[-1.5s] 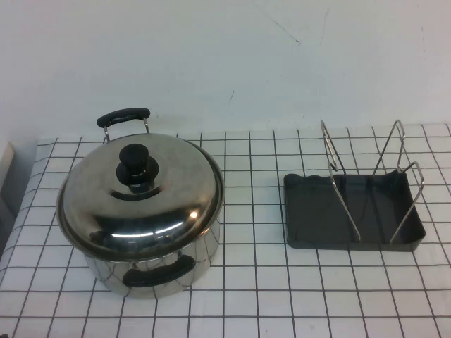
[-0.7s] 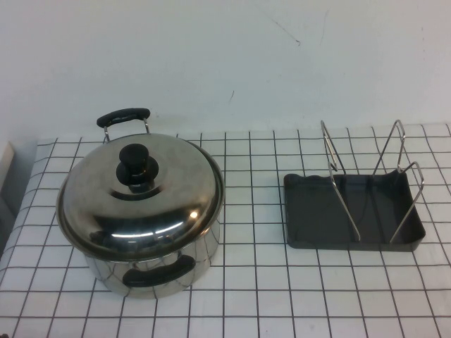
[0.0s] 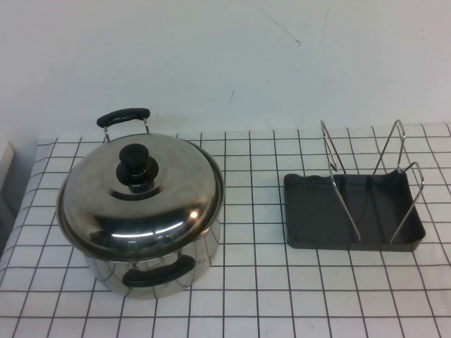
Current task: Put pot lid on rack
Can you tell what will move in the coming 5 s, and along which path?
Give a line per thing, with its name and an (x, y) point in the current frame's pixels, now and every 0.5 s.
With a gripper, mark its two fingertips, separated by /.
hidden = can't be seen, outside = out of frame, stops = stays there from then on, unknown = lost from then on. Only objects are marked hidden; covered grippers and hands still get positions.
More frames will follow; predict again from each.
steel pot lid with black knob: (140, 194) (140, 194) (140, 194) (140, 194) (140, 194) (140, 193) (142, 192) (156, 189) (196, 170) (287, 166) (378, 163)
steel pot with black handles: (142, 210) (142, 210) (142, 210) (142, 210) (142, 210) (142, 210) (144, 208) (156, 212) stops
robot's left gripper: outside outside outside (19, 203)/(19, 203) (82, 126)/(121, 136) (110, 140)/(149, 158) (125, 148)/(152, 161) (141, 139)/(160, 151) (173, 106)/(190, 125) (356, 41)/(383, 67) (408, 68)/(439, 99)

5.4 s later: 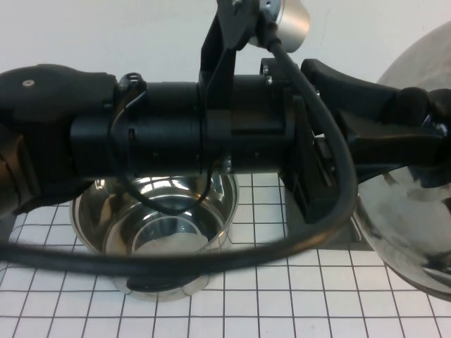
steel pot lid with black knob: (450, 161) (450, 158) (434, 107) (377, 127) (364, 145) (368, 155) stops
robot's left gripper: (404, 84)/(433, 114) (386, 103)/(423, 143) (284, 138)/(285, 139) (251, 162)/(251, 162) (250, 161)/(250, 161) (250, 163)/(250, 163) (250, 166)/(251, 166) (175, 214)/(175, 215) (45, 172)/(45, 172) outside outside
robot's right gripper: outside outside (442, 96)/(443, 96) (367, 112)/(369, 112) (352, 140)/(354, 140) (346, 143)/(360, 142) (390, 126)/(397, 130) (438, 120)/(440, 122) outside outside outside

